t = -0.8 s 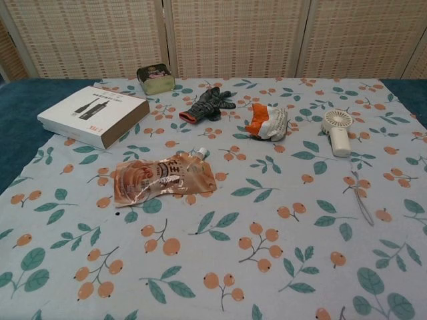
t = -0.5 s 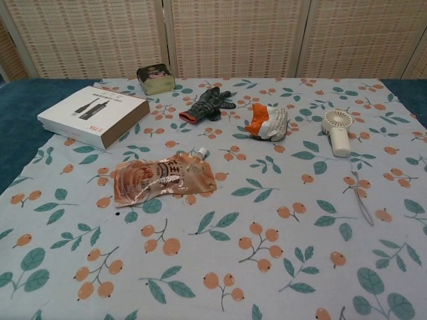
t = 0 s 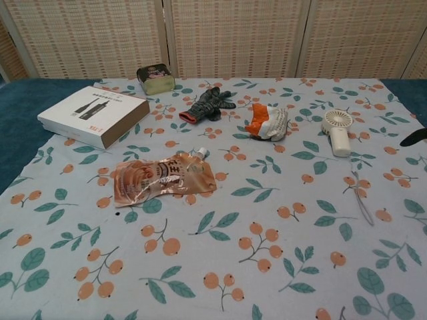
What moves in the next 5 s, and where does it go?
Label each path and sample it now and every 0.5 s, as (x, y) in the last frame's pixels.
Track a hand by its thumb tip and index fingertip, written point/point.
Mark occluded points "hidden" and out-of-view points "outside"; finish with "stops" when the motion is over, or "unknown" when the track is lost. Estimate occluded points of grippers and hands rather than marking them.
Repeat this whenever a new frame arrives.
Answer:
robot hand: (426, 170)/(401, 145) (401, 154)/(369, 130) (387, 148)/(357, 126) (380, 143)/(353, 122) (380, 143)/(352, 122) (381, 146)/(354, 125) (377, 147)/(351, 127) (375, 148)/(349, 129) (373, 147)/(346, 128) (370, 146)/(343, 127) (366, 146)/(341, 127)

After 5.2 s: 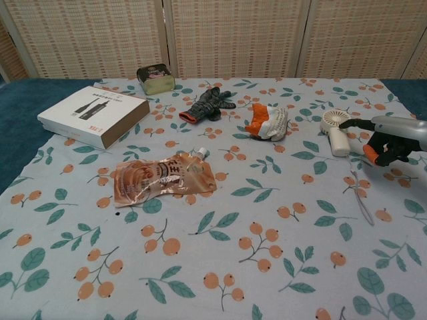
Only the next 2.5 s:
robot hand: (365, 147)/(340, 127) (367, 149)/(341, 128) (369, 151)/(343, 129) (370, 151)/(344, 129) (376, 140)/(348, 118) outside

